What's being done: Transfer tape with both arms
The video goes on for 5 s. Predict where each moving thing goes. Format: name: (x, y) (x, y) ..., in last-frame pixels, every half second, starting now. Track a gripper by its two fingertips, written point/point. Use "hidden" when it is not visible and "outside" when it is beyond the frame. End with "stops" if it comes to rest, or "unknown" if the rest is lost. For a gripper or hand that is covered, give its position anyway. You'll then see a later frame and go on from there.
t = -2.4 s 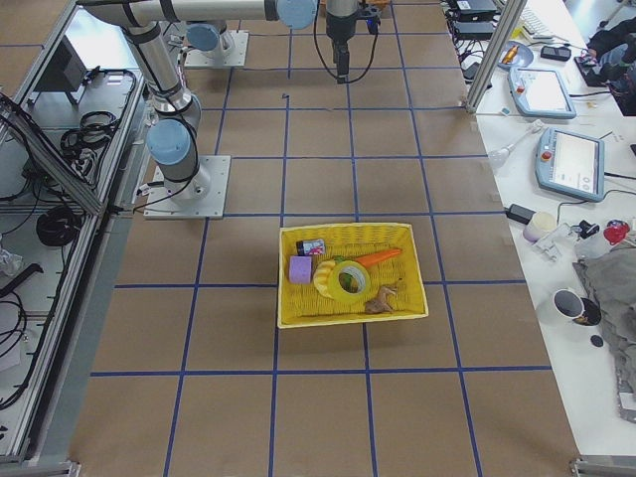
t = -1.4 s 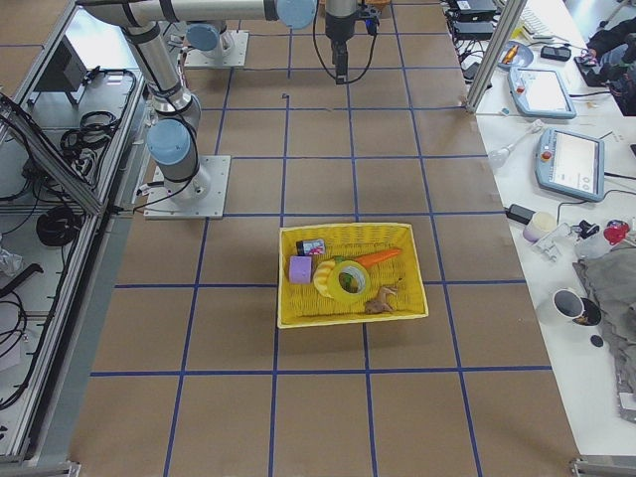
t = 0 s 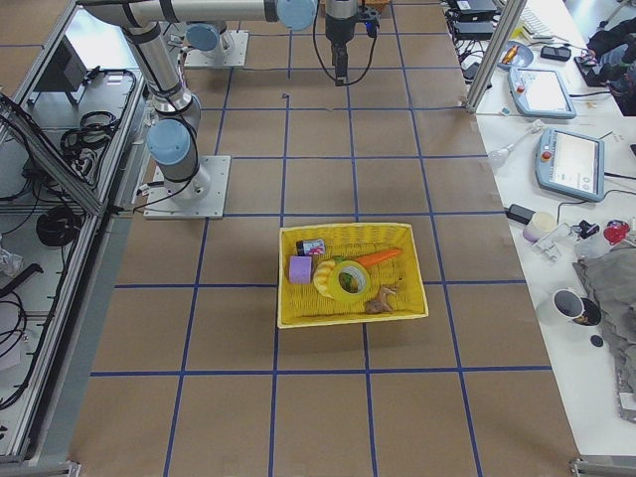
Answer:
yellow tape roll: (349, 281) (349, 281) (349, 281) (349, 281) (349, 281) (349, 281) (349, 281) (349, 281) (350, 274) (351, 268) (353, 261)
robot's right gripper: (336, 66)/(339, 85) (338, 67)/(341, 86) (339, 71)/(341, 90) (339, 69)/(341, 89) (360, 107)/(361, 125) (361, 172)/(363, 195) (358, 224)/(367, 249) (342, 252)/(349, 280) (334, 255)/(339, 281) (336, 266)/(337, 273) (350, 241)/(352, 247)

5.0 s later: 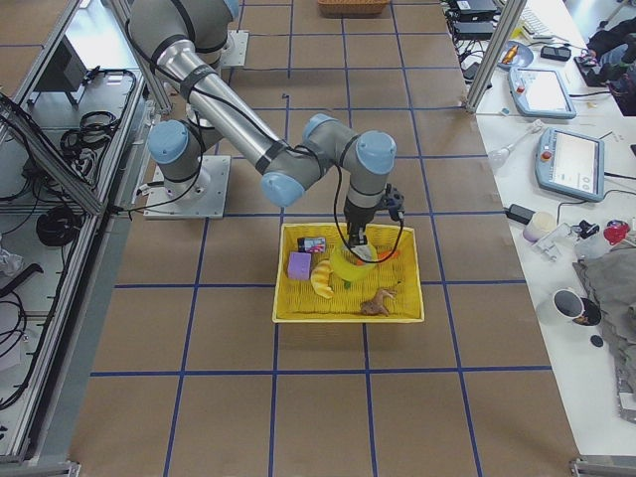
yellow tape roll: (353, 261) (372, 185) (367, 151) (360, 123) (354, 105) (351, 102) (351, 102) (351, 102) (351, 102) (351, 101) (353, 92)
robot's left gripper: outside outside outside outside outside outside outside outside/(361, 7) (360, 50)/(362, 63) (350, 84)/(352, 97) (348, 92)/(349, 100)
robot's right gripper: (350, 240)/(352, 246) (373, 169)/(373, 175) (374, 112)/(373, 116) (365, 97)/(363, 101) (362, 96)/(359, 99) (359, 92)/(356, 96) (366, 83)/(359, 95) (372, 80)/(369, 98) (355, 83)/(351, 101) (346, 79)/(343, 98) (355, 64)/(354, 84)

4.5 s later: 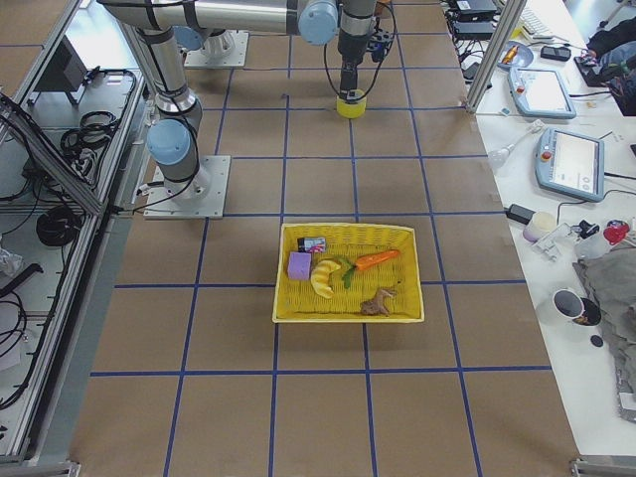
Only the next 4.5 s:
yellow tape roll: (351, 102) (353, 93) (355, 84) (365, 39) hidden hidden hidden hidden hidden hidden
robot's left gripper: (351, 82)/(353, 96) (348, 91)/(350, 101) (351, 81)/(352, 85) (367, 28)/(368, 31) outside outside outside outside outside outside
robot's right gripper: (346, 79)/(343, 98) (354, 66)/(352, 86) (353, 63)/(353, 84) (347, 64)/(349, 84) (341, 64)/(342, 84) stops

